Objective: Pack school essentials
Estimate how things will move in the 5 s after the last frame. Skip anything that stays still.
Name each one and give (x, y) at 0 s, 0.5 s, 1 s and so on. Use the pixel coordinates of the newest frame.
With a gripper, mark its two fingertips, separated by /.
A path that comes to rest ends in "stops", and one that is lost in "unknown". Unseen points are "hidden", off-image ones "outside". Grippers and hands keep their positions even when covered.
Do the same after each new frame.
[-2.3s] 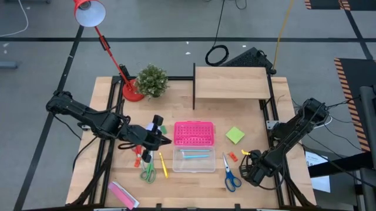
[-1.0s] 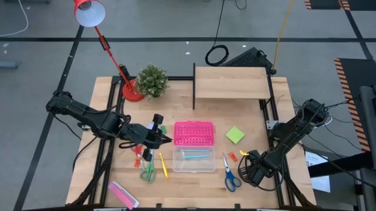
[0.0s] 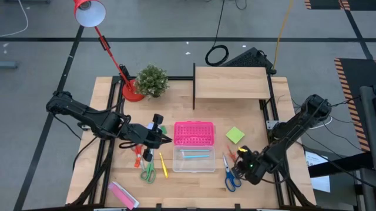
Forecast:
green pencil with pink eraser: (234, 158) (224, 156) (214, 153) (206, 151) (207, 151) (207, 152) (203, 153) (196, 154) stops
robot's left gripper: (172, 139)/(172, 141) (172, 139)/(172, 140) (171, 139)/(171, 140) (171, 139)/(170, 140) (171, 139)/(170, 140) (171, 139)/(170, 140) (170, 139)/(170, 140) (170, 139)/(170, 140) (162, 150)/(162, 151) (160, 169)/(159, 174) (166, 172)/(163, 177)
robot's right gripper: (236, 167)/(236, 166) (213, 160)/(213, 159) (205, 144)/(205, 143) (202, 149)/(202, 148) (202, 151)/(202, 150) (204, 151)/(203, 150) (204, 152)/(204, 150) (203, 152)/(202, 147) (207, 153)/(206, 148) (208, 154)/(207, 148) (209, 157)/(208, 152)

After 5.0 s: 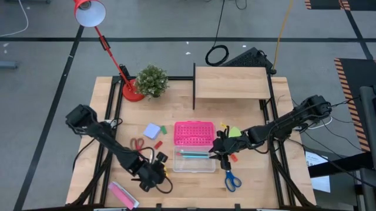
yellow pen: (163, 165) hidden (164, 165) (165, 167) (168, 163) (179, 152) (193, 147) (200, 149) (202, 148) (203, 148) (205, 148)
robot's left gripper: (166, 172)/(163, 177) (167, 165)/(163, 170) (164, 165)/(163, 167) (163, 166)/(162, 168) (166, 164)/(165, 166) (183, 152)/(183, 154) (198, 150)/(198, 152) (204, 150)/(204, 152) (204, 150)/(205, 153) (196, 143)/(197, 151) (187, 140)/(186, 152)
robot's right gripper: (209, 157)/(208, 152) (210, 157)/(210, 152) (211, 160)/(211, 155) (211, 160)/(211, 155) (207, 157)/(207, 151) (201, 157)/(201, 151) (199, 153)/(200, 146) (199, 159)/(199, 148) (199, 152)/(200, 149) (202, 152)/(202, 150) (204, 151)/(205, 150)

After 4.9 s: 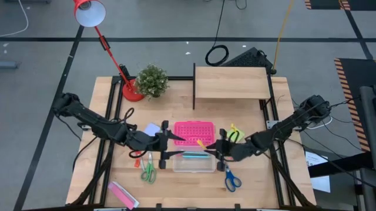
yellow pen: (204, 148) (206, 150) (207, 153) (207, 153) (207, 153) (204, 153) (199, 152) stops
robot's left gripper: (186, 140)/(185, 151) (192, 139)/(191, 152) (200, 142)/(198, 153) (200, 147)/(199, 152) (199, 148)/(199, 151) (199, 148)/(198, 151) (194, 149)/(194, 152) (189, 147)/(190, 150) (193, 149)/(193, 152) (191, 148)/(191, 153) (190, 147)/(190, 156)
robot's right gripper: (204, 150)/(204, 148) (208, 153)/(208, 152) (210, 156)/(210, 155) (210, 156)/(210, 155) (210, 156)/(210, 155) (212, 158)/(212, 150) (219, 159)/(220, 148) stops

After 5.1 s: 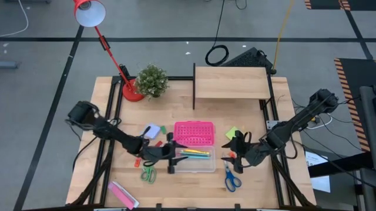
blue scissors: (231, 175) (231, 175) (231, 175) (231, 175) (230, 176) (229, 176) (229, 174) (229, 173) (231, 172) (233, 168) (223, 161)
robot's left gripper: (188, 148)/(188, 157) (179, 160)/(178, 167) (178, 160)/(177, 168) (178, 159)/(178, 167) (179, 159)/(178, 166) (179, 159)/(179, 166) (179, 159)/(179, 167) (179, 159)/(179, 167) (179, 159)/(179, 167) (179, 159)/(179, 167) (180, 155)/(180, 162)
robot's right gripper: (221, 158)/(222, 148) (228, 181)/(230, 172) (229, 199)/(233, 190) (231, 194)/(237, 186) (228, 188)/(235, 181) (226, 187)/(233, 181) (228, 183)/(234, 177) (234, 181)/(238, 177) (238, 177)/(240, 175) (238, 177)/(240, 175) (228, 169)/(229, 166)

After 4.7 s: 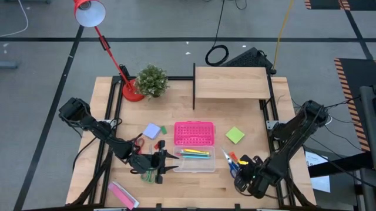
blue scissors: (233, 166) (216, 158) (203, 155) (197, 160) (198, 163) stops
robot's left gripper: (179, 159)/(178, 167) (179, 149)/(179, 157) (168, 135)/(169, 143) (168, 133)/(169, 141) (167, 135)/(168, 143) (160, 149)/(160, 157) (151, 170)/(151, 177) (146, 178)/(145, 184) (145, 175)/(145, 182) (144, 175)/(143, 181) (143, 177)/(143, 178)
robot's right gripper: (237, 175)/(239, 173) (220, 166)/(221, 163) (209, 157)/(209, 154) (206, 163)/(206, 161) (206, 165)/(205, 160) (206, 166)/(204, 158) (208, 170)/(208, 161) (210, 179)/(209, 170) (211, 182)/(210, 172) stops

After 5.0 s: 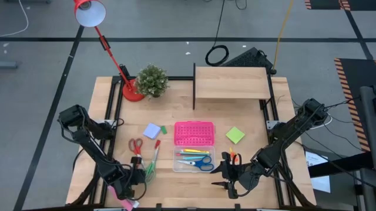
green scissors: (151, 166) (161, 160) (171, 153) (182, 147) (190, 156) (194, 158) stops
robot's left gripper: (143, 177)/(143, 178) (147, 169)/(146, 170) (159, 156)/(159, 157) (172, 146)/(171, 146) (181, 153)/(180, 153) (182, 155)/(180, 156) (180, 153)/(177, 154) (186, 150)/(184, 154) (176, 141)/(175, 146) (178, 142)/(178, 146) (162, 150)/(162, 155)
robot's right gripper: (211, 183)/(210, 174) (212, 183)/(210, 173) (216, 175)/(215, 165) (221, 161)/(222, 152) (222, 158)/(222, 149) (222, 158)/(222, 149) (222, 158)/(222, 149) (218, 154)/(218, 147) (207, 155)/(207, 155) (203, 156)/(203, 156) (206, 160)/(206, 160)

